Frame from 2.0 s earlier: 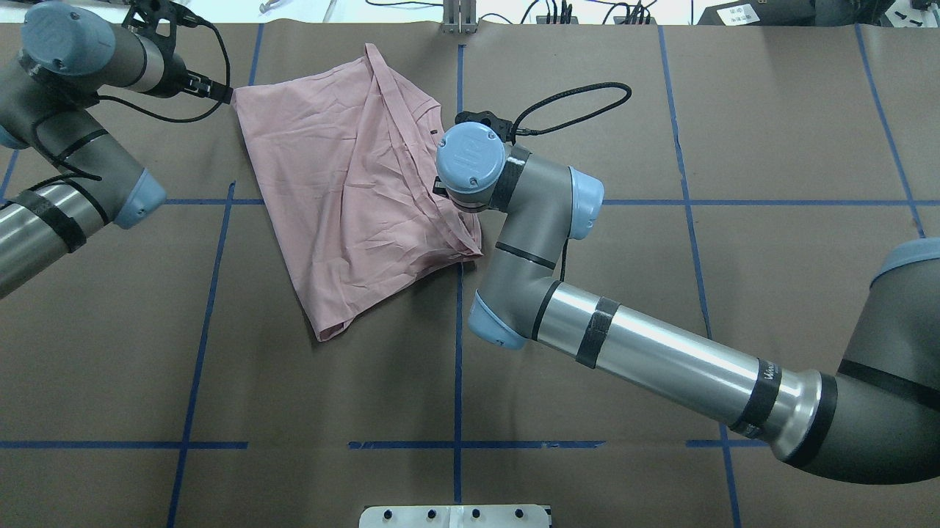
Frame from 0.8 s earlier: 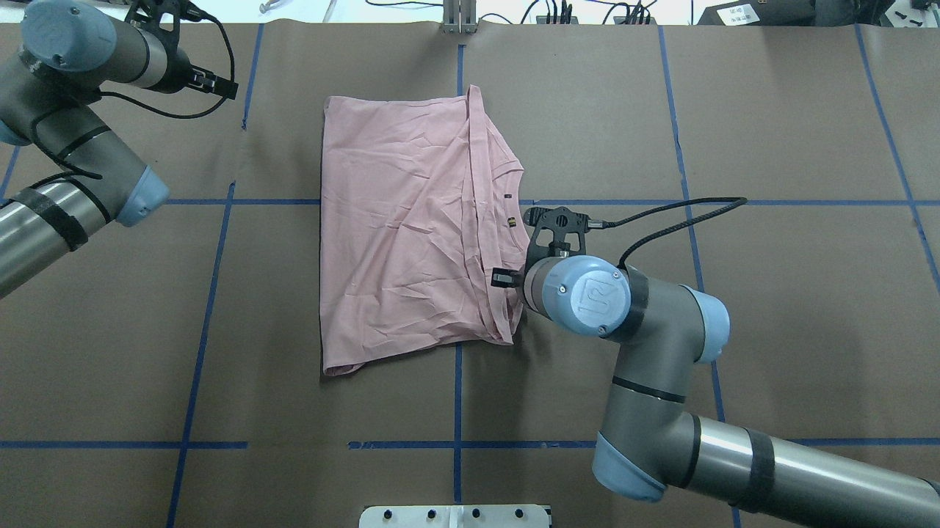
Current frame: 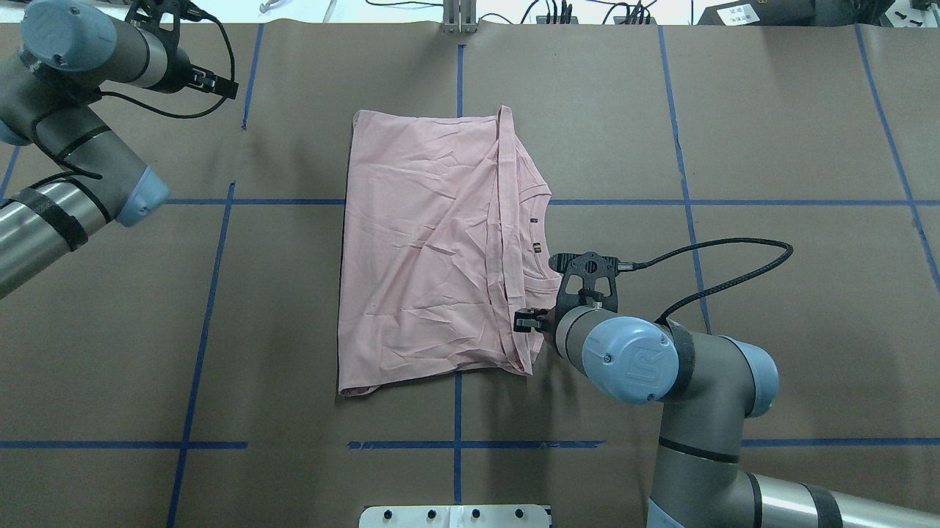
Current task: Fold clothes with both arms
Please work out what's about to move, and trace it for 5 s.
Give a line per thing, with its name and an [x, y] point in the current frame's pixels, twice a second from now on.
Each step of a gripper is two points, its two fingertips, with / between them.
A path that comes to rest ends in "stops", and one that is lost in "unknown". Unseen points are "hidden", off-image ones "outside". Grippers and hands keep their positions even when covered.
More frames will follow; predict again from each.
robot's right gripper: [518, 319]/[554, 320] [489, 342]/[544, 330] [507, 351]/[533, 338] [508, 356]/[527, 346] [502, 357]/[518, 349] [504, 360]/[515, 354] [507, 360]/[513, 357] [519, 352]/[520, 351] [546, 355]/[547, 355] [555, 368]/[557, 367] [531, 366]/[564, 355]

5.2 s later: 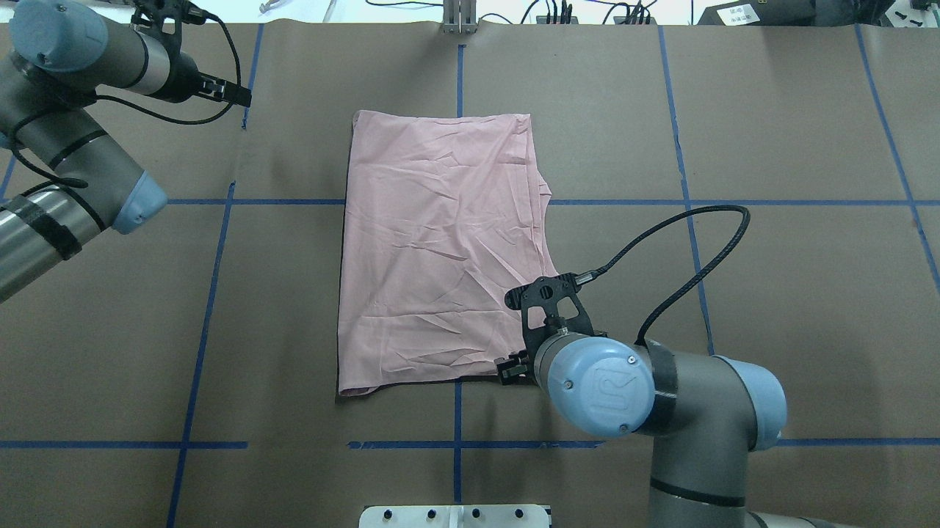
robot's left gripper: [203, 90]/[250, 102] [244, 189]/[289, 190] [291, 340]/[341, 330] [354, 389]/[388, 379] [346, 374]/[380, 367] [330, 374]/[365, 367] [333, 377]/[366, 371] [336, 380]/[368, 373] [339, 383]/[368, 377] [348, 383]/[362, 381] [360, 387]/[361, 387]
robot's right gripper: [518, 359]/[567, 344] [519, 339]/[575, 333] [524, 317]/[580, 318] [525, 315]/[580, 316] [524, 315]/[580, 315] [524, 314]/[580, 315] [525, 314]/[580, 315] [525, 315]/[581, 316] [526, 315]/[581, 316] [526, 315]/[582, 316] [519, 318]/[570, 323]

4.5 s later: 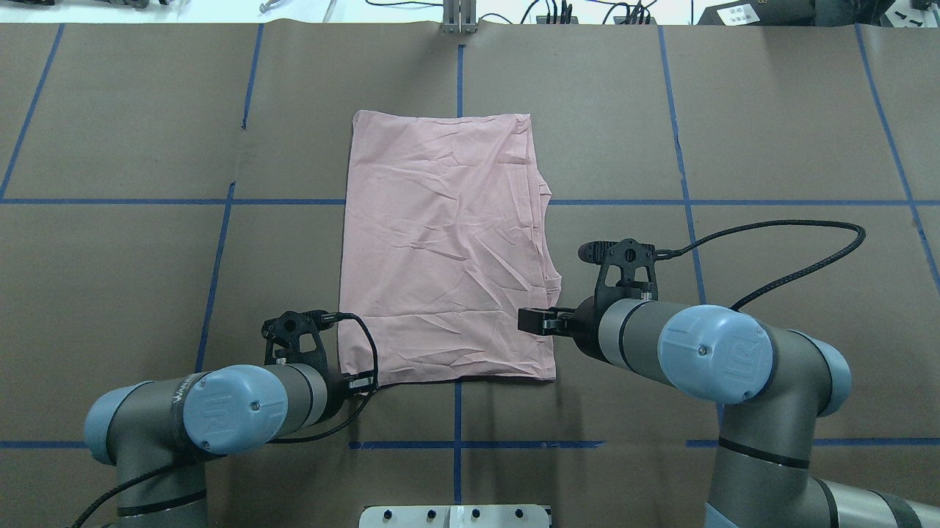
pink shirt: [446, 249] [446, 251] [446, 252] [446, 252] [446, 252] [447, 252] [448, 253] [449, 253] [452, 265] [459, 295] [467, 325]
robot's left gripper: [347, 384]/[363, 381] [360, 387]/[361, 387] [365, 390]/[366, 390] [368, 389]/[369, 389] [368, 389]/[369, 389] [370, 389]/[371, 389] [370, 389]/[371, 389] [370, 389]/[371, 389] [372, 389]/[373, 389] [369, 399]/[371, 399] [355, 418]/[356, 418]
robot's right gripper: [526, 315]/[582, 316] [520, 317]/[572, 323] [494, 332]/[536, 342] [492, 330]/[531, 345] [497, 331]/[529, 345] [506, 337]/[538, 352] [508, 340]/[539, 354] [517, 344]/[526, 348] [516, 343]/[518, 344] [526, 349]/[529, 350] [545, 379]/[549, 380]

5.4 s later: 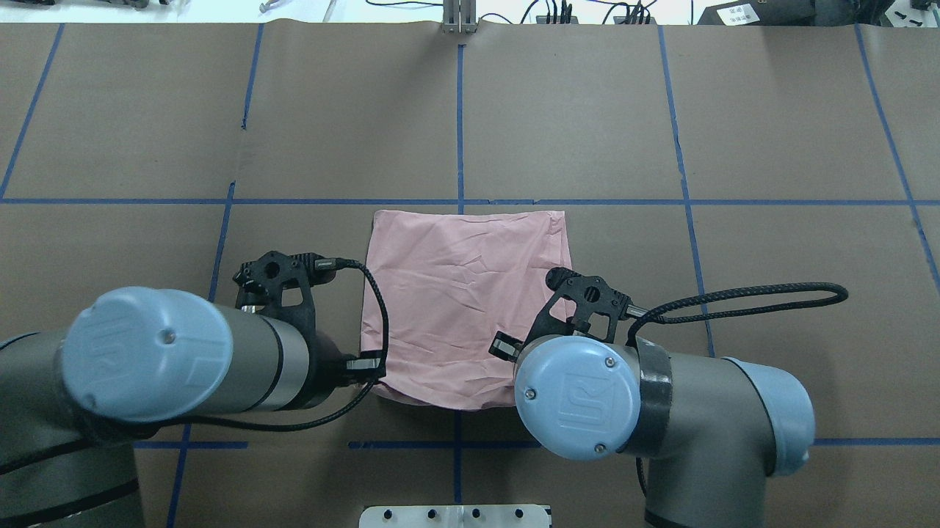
pink shirt: [468, 309] [470, 292] [472, 283] [473, 278] stops
robot's left gripper: [363, 339]/[365, 339] [359, 264]/[361, 264] [373, 243]/[374, 243] [374, 242]/[375, 242] [335, 222]/[367, 223] [294, 204]/[348, 211] [294, 204]/[348, 211] [295, 204]/[349, 210] [303, 215]/[357, 218] [348, 272]/[400, 271] [350, 261]/[402, 261]
robot's right gripper: [533, 341]/[536, 342] [531, 279]/[533, 280] [520, 238]/[523, 239] [522, 232]/[524, 233] [497, 231]/[528, 238] [467, 268]/[522, 265] [476, 272]/[528, 265] [500, 201]/[551, 195] [542, 120]/[595, 112] [544, 104]/[599, 96] [547, 107]/[602, 99]

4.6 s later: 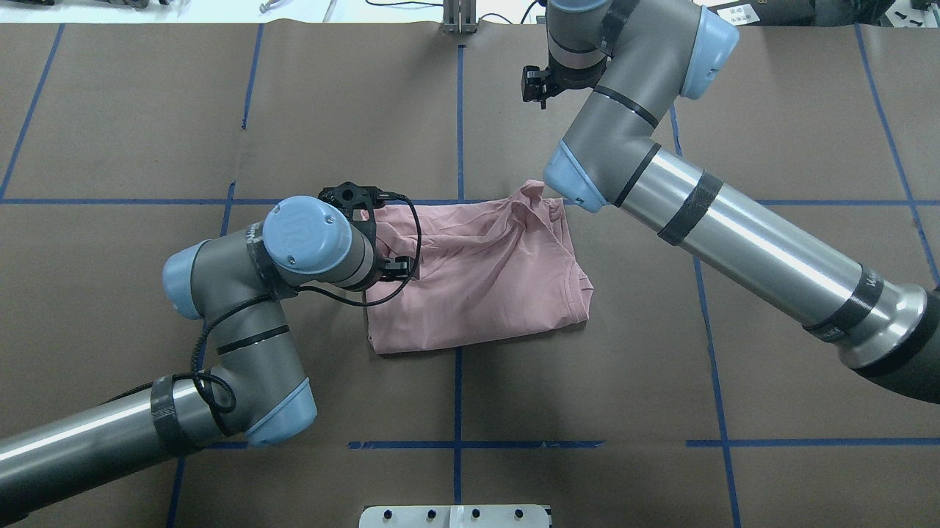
robot's left gripper: [354, 277]/[406, 276] [342, 248]/[393, 248] [290, 168]/[341, 174] [248, 118]/[299, 131] [246, 115]/[297, 128] [246, 114]/[298, 127] [247, 116]/[298, 128] [249, 116]/[302, 127] [252, 118]/[305, 128] [322, 176]/[373, 173] [385, 220]/[413, 211]
robot's right gripper: [545, 105]/[600, 97] [548, 108]/[603, 100] [533, 120]/[588, 114] [476, 179]/[524, 181] [492, 209]/[516, 210] [499, 206]/[522, 208] [511, 205]/[519, 206] [528, 196]/[528, 196] [521, 184]/[538, 186] [520, 135]/[572, 134] [539, 120]/[594, 118]

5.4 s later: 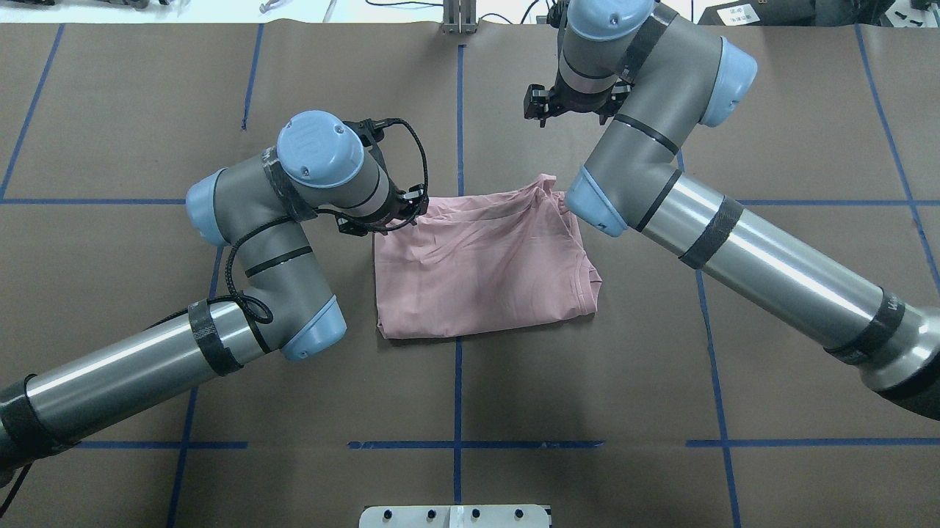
pink shirt: [483, 260] [483, 260] [472, 253] [462, 248] stops
robot's left gripper: [386, 229]/[413, 220] [390, 229]/[411, 222] [386, 207]/[386, 207] [364, 191]/[371, 190] [287, 152]/[340, 154] [81, 73]/[141, 98] outside outside outside outside outside
robot's right gripper: [544, 123]/[598, 121] [544, 124]/[599, 121] [543, 125]/[597, 123] [543, 129]/[597, 127] [563, 122]/[617, 120] [737, 105]/[790, 94] [906, 170]/outside outside outside outside outside

